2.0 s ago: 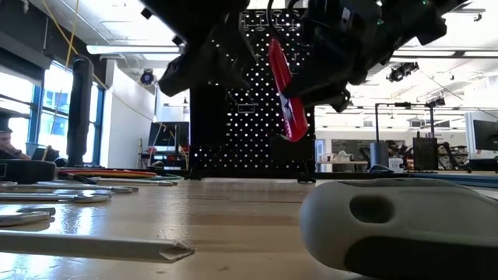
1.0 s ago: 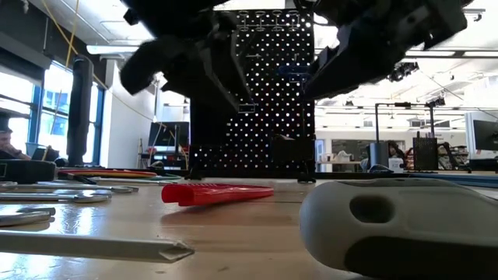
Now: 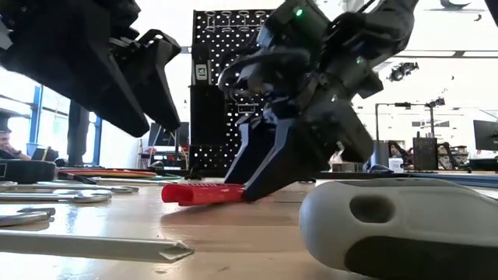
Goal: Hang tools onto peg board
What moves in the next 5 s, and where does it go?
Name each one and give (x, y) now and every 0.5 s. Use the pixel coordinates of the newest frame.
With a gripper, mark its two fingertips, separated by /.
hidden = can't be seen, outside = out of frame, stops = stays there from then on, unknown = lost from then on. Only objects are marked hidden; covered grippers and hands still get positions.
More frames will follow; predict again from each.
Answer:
red utility knife: (216, 193) (217, 191) (257, 141) (289, 92) (285, 49) (277, 35) (269, 28) (269, 28) (266, 31) (252, 16) (238, 17)
robot's left gripper: (180, 121)/(153, 126) (181, 121)/(161, 129) (232, 49)/(235, 40) (231, 50)/(239, 33) (234, 37)/(241, 17) (237, 35)/(245, 17) (245, 20)/(250, 2) (250, 5)/outside (250, 4)/outside outside outside
robot's right gripper: (246, 196)/(228, 187) (260, 221)/(251, 217) (306, 185)/(296, 182) (305, 93)/(302, 89) (295, 55)/(298, 50) (288, 41)/(291, 37) (275, 32)/(279, 29) (276, 33)/(280, 30) (281, 35)/(284, 32) (299, 42)/(305, 34) (333, 87)/(335, 80)

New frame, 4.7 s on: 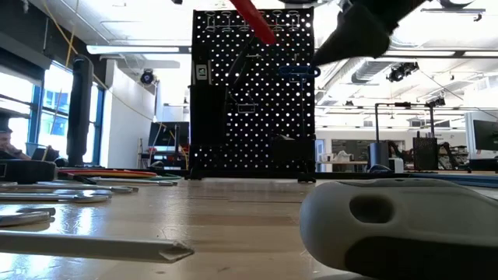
red utility knife: (246, 9) (233, 22) (221, 34) (216, 58) (217, 77) hidden hidden hidden hidden hidden hidden
robot's left gripper: outside outside (221, 8)/(223, 8) (224, 37)/(225, 37) (225, 50)/(226, 50) (224, 51)/(229, 51) (233, 17)/(237, 15) outside outside (153, 11)/outside (100, 20)/outside
robot's right gripper: (312, 62)/(316, 55) (340, 91)/(342, 84) (341, 90)/(343, 83) (339, 88)/(341, 82) (339, 89)/(341, 83) (338, 88)/(341, 83) (340, 90)/(343, 84) (343, 91)/(345, 85) (344, 95)/(345, 90) (356, 60)/(343, 68) outside/(363, 29)

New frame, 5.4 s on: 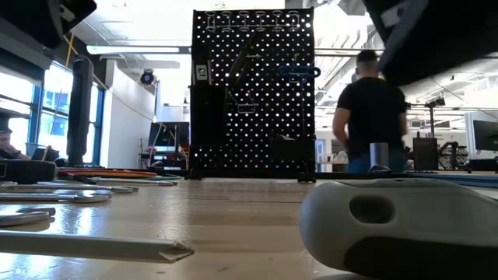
gray and black screwdriver: (405, 229) (403, 224) (390, 215) (381, 209) (373, 207) (353, 176) (335, 78) (331, 3) hidden hidden hidden
robot's left gripper: (60, 37)/outside (64, 53)/outside (103, 56)/(50, 29) (107, 58)/(58, 32) (108, 58)/(59, 32) (136, 54)/(105, 38) (183, 23)/(177, 22) (230, 52)/(228, 56) (266, 61)/(267, 60) (271, 51)/(274, 50) outside
robot's right gripper: outside/(387, 84) (481, 231)/(392, 194) (366, 230)/(332, 201) (343, 242)/(321, 220) (315, 236)/(304, 221) (284, 214)/(279, 203) (253, 47)/(257, 51) outside outside outside outside

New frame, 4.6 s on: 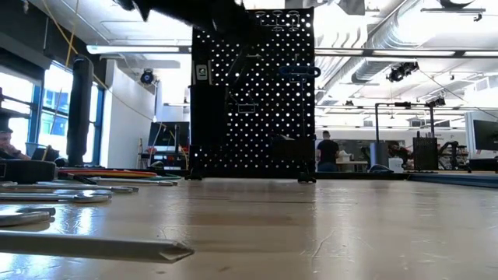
gray and black screwdriver: hidden (296, 2) (291, 4) (279, 5) (278, 7) (276, 8) (260, 4) hidden hidden (210, 3) (213, 3)
robot's left gripper: (269, 35)/(272, 34) outside outside outside outside outside outside outside outside outside outside

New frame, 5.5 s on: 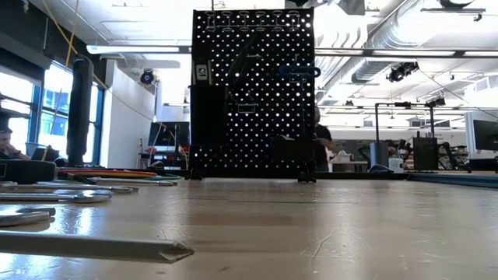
robot's left gripper: outside outside outside outside outside outside outside outside (140, 60)/(135, 46) (104, 103)/(67, 82) outside
robot's right gripper: outside outside outside outside outside outside/(269, 1) outside/(270, 2) (279, 1)/(273, 8) (305, 7)/(288, 21) (307, 39)/(279, 59) (303, 14)/(272, 42)

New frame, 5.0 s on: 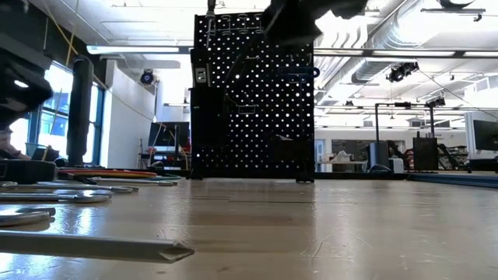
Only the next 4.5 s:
clear blue-handled screwdriver: (93, 247) (92, 248) (90, 250) (121, 124) (218, 45) (249, 32) (246, 46) (244, 49) (262, 24) (274, 8)
robot's left gripper: outside outside outside (35, 119)/outside (158, 43)/(143, 47) (192, 19)/(179, 25) (186, 25)/(171, 31) (194, 22)/(169, 34) outside outside
robot's right gripper: (303, 14)/(272, 42) outside/(260, 4) outside outside outside/(184, 35) (169, 30)/(178, 65) (167, 28)/(172, 52) (171, 39)/(174, 56) outside outside

